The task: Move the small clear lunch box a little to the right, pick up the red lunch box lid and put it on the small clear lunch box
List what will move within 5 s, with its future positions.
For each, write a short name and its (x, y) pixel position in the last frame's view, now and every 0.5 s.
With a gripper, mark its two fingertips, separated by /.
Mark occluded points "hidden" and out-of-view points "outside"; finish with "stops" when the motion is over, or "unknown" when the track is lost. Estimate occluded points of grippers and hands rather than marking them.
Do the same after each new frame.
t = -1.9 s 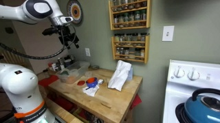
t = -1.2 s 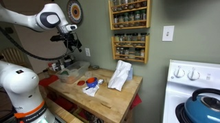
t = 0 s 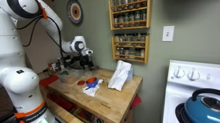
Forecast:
small clear lunch box: (88, 74) (88, 74) (90, 74) (95, 72) (97, 73) stops
gripper: (92, 70)/(85, 70) (93, 73)/(89, 73) (91, 74)/(91, 74) (97, 70)/(97, 70) (99, 72)/(99, 72) (100, 69)/(97, 68) (96, 67)/(93, 65) (94, 68)/(91, 66) (83, 75)/(85, 71) (79, 80)/(82, 75) (76, 82)/(80, 77)

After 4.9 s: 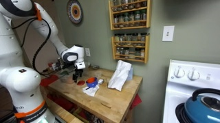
red lunch box lid: (81, 83) (81, 83) (81, 83) (81, 83) (82, 82) (83, 79) (85, 72) (90, 67) (93, 68) (94, 69) (96, 70)
gripper: (76, 82)/(80, 77) (76, 84)/(81, 78) (78, 85)/(83, 79) (79, 85)/(82, 81) (79, 85)/(83, 80) (81, 83)/(84, 79) (82, 73)/(85, 69) (89, 68)/(92, 65) (90, 70)/(94, 67) (91, 70)/(95, 67) (94, 72)/(97, 69)

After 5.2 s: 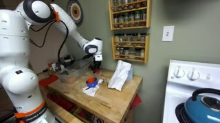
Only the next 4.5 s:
gripper: (94, 73)/(98, 70) (95, 73)/(99, 70) (96, 73)/(100, 71) (96, 73)/(100, 71) (96, 74)/(99, 71) (95, 74)/(99, 71) (95, 74)/(99, 70) (97, 71)/(101, 67) (97, 65)/(97, 61) (96, 62)/(93, 58)

